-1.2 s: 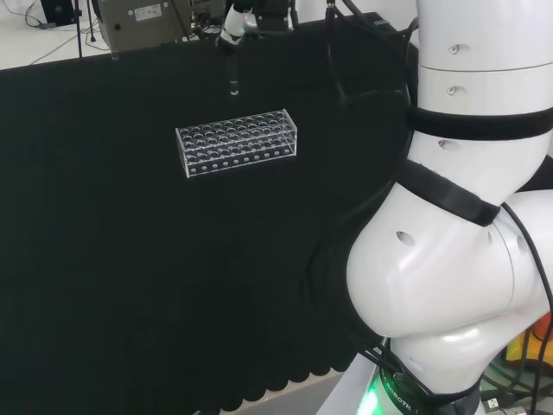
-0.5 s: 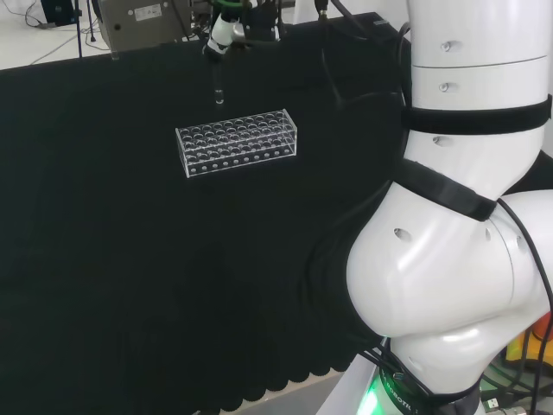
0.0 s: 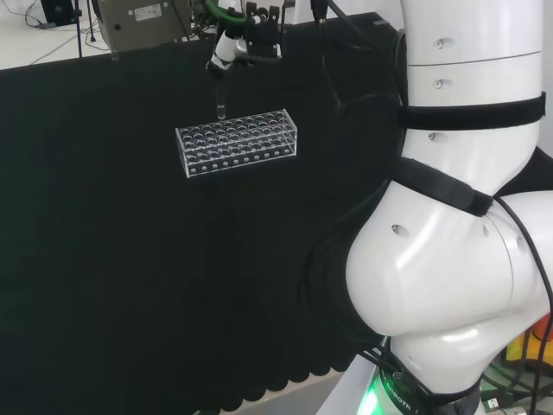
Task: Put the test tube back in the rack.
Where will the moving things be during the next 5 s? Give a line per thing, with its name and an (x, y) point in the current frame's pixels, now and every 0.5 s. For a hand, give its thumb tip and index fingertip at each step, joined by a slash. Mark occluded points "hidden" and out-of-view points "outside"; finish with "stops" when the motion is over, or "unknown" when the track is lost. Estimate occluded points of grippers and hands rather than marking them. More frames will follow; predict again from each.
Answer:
clear glass test tube: (219, 86) (219, 93) (218, 101) (218, 106) (219, 110) (219, 115) (219, 121) (220, 127) (220, 132) stops
robot hand: (215, 73)/(222, 67) (214, 81)/(221, 75) (214, 88)/(221, 82) (214, 94)/(221, 88) (214, 99)/(221, 93) (214, 105)/(221, 99) (214, 112)/(221, 105) (214, 118)/(222, 111) (214, 124)/(222, 118) (207, 120)/(220, 108) (199, 111)/(217, 95)

